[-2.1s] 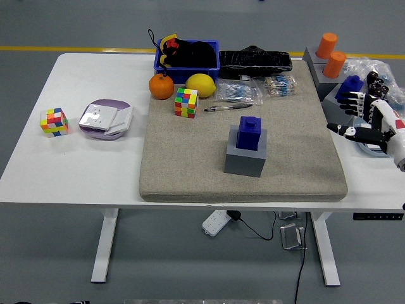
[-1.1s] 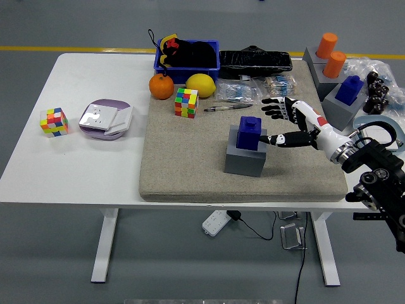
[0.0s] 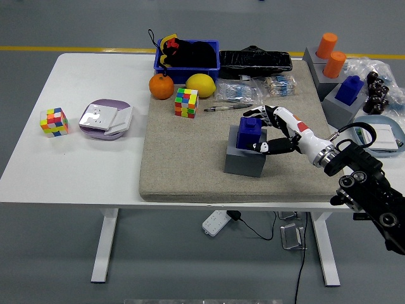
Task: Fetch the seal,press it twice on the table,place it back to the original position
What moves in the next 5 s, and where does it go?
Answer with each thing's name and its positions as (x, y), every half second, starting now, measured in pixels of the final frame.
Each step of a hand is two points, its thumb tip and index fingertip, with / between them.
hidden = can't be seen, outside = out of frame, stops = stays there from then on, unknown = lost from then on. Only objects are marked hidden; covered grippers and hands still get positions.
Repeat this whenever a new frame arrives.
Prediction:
dark blue block seal: (249, 135) (250, 132) (257, 122) (306, 109) (309, 132) (301, 146) (301, 144) (292, 121) (263, 119) (254, 127) (252, 129)
right robot hand: (247, 146)/(244, 115) (251, 143)/(245, 113) (259, 132)/(253, 101) (309, 120)/(306, 87) (308, 141)/(308, 112) (301, 154)/(299, 127) (301, 152)/(301, 125) (293, 130)/(291, 100) (265, 129)/(261, 98) (255, 135)/(250, 106) (254, 137)/(250, 108)

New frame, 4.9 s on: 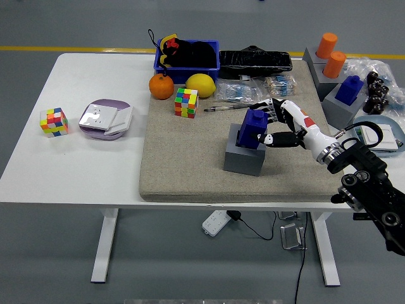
right robot hand: (254, 137)/(250, 108) (252, 139)/(248, 109) (251, 140)/(247, 111) (251, 141)/(246, 112) (247, 144)/(245, 108) (249, 145)/(249, 105) (275, 132)/(286, 91) (327, 123)/(344, 91) (362, 122)/(370, 97) (374, 124)/(387, 101) (378, 125)/(391, 105)

